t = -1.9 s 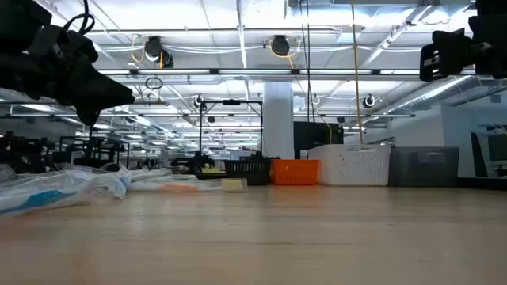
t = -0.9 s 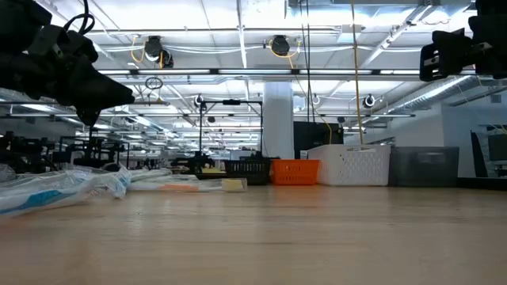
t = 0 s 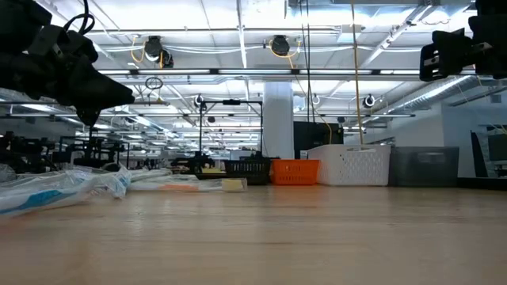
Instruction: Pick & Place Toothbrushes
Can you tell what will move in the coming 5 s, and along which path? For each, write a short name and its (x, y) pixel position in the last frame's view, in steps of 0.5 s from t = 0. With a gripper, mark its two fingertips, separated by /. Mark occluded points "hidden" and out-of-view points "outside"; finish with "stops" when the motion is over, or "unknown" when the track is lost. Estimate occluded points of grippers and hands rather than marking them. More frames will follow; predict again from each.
wrapped pale green toothbrush: (89, 172) (89, 172) (89, 172) (89, 172) (89, 172) (89, 172) (88, 172) (88, 172) (88, 168) (121, 136) (186, 84)
robot's left gripper: (134, 101)/(132, 95) (138, 94)/(136, 88) (140, 113)/(141, 107) (136, 142)/(141, 139) (131, 156)/(136, 156) (122, 156)/(132, 156) (109, 171)/(124, 171) (109, 184)/(125, 185) (123, 176)/(125, 176) (166, 139)/(168, 138) (232, 61)/(233, 58)
robot's right gripper: (468, 45)/(437, 57) (466, 29)/(435, 42) (437, 36)/(414, 50) (415, 64)/(400, 76) (415, 66)/(400, 78) (415, 66)/(400, 78) (415, 66)/(400, 78) (416, 66)/(400, 78) (415, 66)/(400, 78) (415, 63)/(399, 77) (390, 43)/(381, 57)

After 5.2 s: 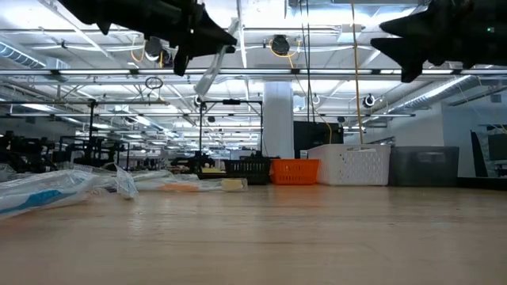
wrapped pale green toothbrush: (217, 60) (265, 67) (310, 75) (318, 77) (320, 78) (319, 78) (325, 78) (334, 79) (359, 84) (382, 90) (396, 117)
robot's left gripper: (236, 46)/(238, 42) (282, 50)/(283, 46) (332, 51)/(334, 47) (337, 53)/(340, 50) (338, 53)/(340, 50) (337, 54)/(339, 52) (335, 56)/(340, 50) (320, 55)/(325, 49) (292, 70)/(296, 63) stops
robot's right gripper: (376, 29)/(369, 43) (348, 43)/(345, 57) (329, 30)/(326, 45) (327, 28)/(323, 44) (325, 26)/(322, 42) (316, 27)/(313, 38) (315, 30)/(315, 33) (327, 34)/(327, 37) (350, 57)/(351, 59) (371, 72)/(373, 73) (381, 95)/(383, 95)

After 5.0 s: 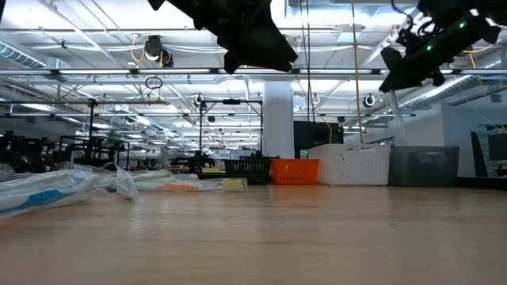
wrapped pale green toothbrush: (396, 115) (393, 132) (391, 139) (394, 149) (399, 160) stops
wrapped pale green toothbrush: (168, 178) (168, 178) (168, 178) (168, 178) (168, 178) (168, 178) (168, 178) (168, 178) (168, 178) (171, 177) (183, 166)
robot's left gripper: (289, 69)/(293, 62) (289, 69)/(293, 61) (290, 67)/(294, 59) (289, 67)/(294, 59) (245, 111)/(249, 108) (178, 136)/(185, 139) (160, 164)/(168, 166) (158, 169)/(167, 171) (158, 181)/(166, 183) (159, 182)/(163, 184) (162, 172)/(163, 172)
robot's right gripper: (382, 93)/(384, 93) (378, 109)/(380, 110) (377, 116)/(380, 117) (373, 119)/(385, 122) (364, 113)/(373, 120) (355, 104)/(361, 114) (352, 89)/(355, 101) (353, 78)/(355, 90) stops

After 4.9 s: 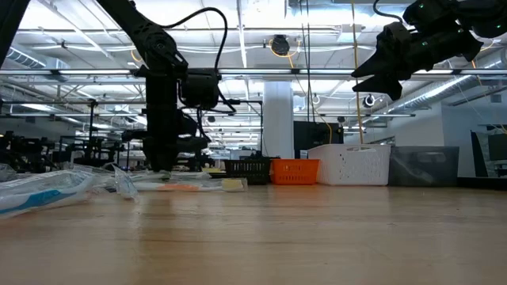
wrapped pale green toothbrush: (177, 176) (208, 127) (260, 67) (281, 32) (297, 22) (321, 27) (326, 29) (330, 30) (347, 47) (367, 68) (385, 89)
robot's left gripper: (161, 179)/(162, 179) (196, 132)/(196, 132) (253, 77)/(253, 77) (277, 37)/(277, 37) (299, 42)/(299, 41) (323, 46)/(323, 45) (323, 48)/(324, 46) (322, 49)/(324, 46) (325, 46)/(328, 43) stops
robot's right gripper: (352, 76)/(354, 89) (352, 76)/(354, 89) (348, 62)/(347, 77) (343, 22)/(337, 41) (341, 12)/(335, 32) (321, 11)/(315, 31) (316, 16)/(314, 25) (317, 24)/(317, 25) (340, 34)/(340, 35) (359, 73)/(360, 73) (377, 95)/(378, 95)

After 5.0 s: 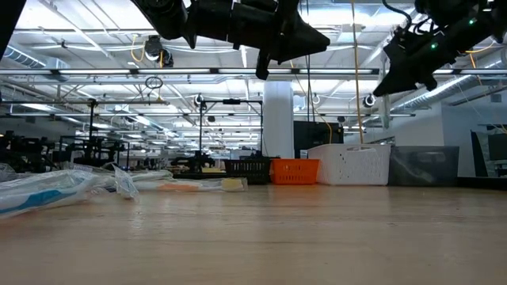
wrapped pale green toothbrush: (385, 89) (399, 103) (404, 115) (406, 128) (404, 136) (400, 146) (401, 157) (409, 166) stops
robot's left gripper: (325, 46)/(328, 42) (325, 46)/(328, 42) (325, 46)/(328, 42) (325, 46)/(328, 42) (325, 46)/(328, 42) (325, 46)/(328, 42) (326, 50)/(329, 46) (260, 129)/(262, 127) (160, 145)/(164, 148) (136, 158)/(148, 166) (142, 166)/(153, 172)
robot's right gripper: (377, 95)/(378, 95) (393, 107)/(394, 107) (396, 112)/(397, 112) (398, 127)/(399, 127) (397, 135)/(398, 135) (393, 140)/(398, 140) (377, 129)/(384, 132) (367, 111)/(371, 119) (357, 100)/(359, 109) stops

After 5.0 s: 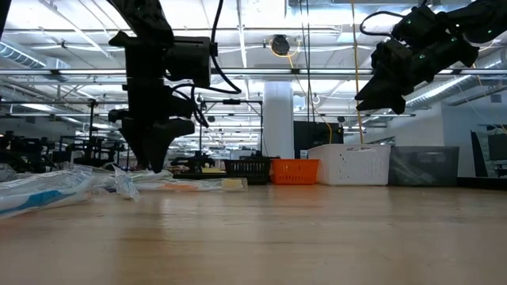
wrapped pale green toothbrush: (133, 177) (133, 178) (132, 178) (132, 178) (147, 163) (185, 124) (233, 77) (276, 58) (306, 45) (318, 40) (318, 41)
wrapped blue and white toothbrush: (124, 184) (124, 184) (127, 184) (127, 184) (135, 185) (154, 188) (166, 189) stops
robot's left gripper: (142, 166)/(153, 172) (145, 176)/(157, 181) (146, 178)/(157, 183) (146, 180)/(148, 180) (157, 160)/(157, 160) (208, 109)/(208, 109) (256, 48)/(256, 48) (291, 27)/(292, 26) (307, 9)/(307, 8) (318, 9)/(318, 8) (317, 10)/(319, 7)
robot's right gripper: (356, 99)/(358, 108) (356, 98)/(358, 108) (355, 98)/(357, 108) (355, 98)/(357, 108) (355, 98)/(357, 108) (355, 98)/(357, 108) (348, 82)/(347, 93) (339, 45)/(335, 59) (328, 31)/(323, 46) (316, 27)/(311, 42) (311, 39)/(311, 40)

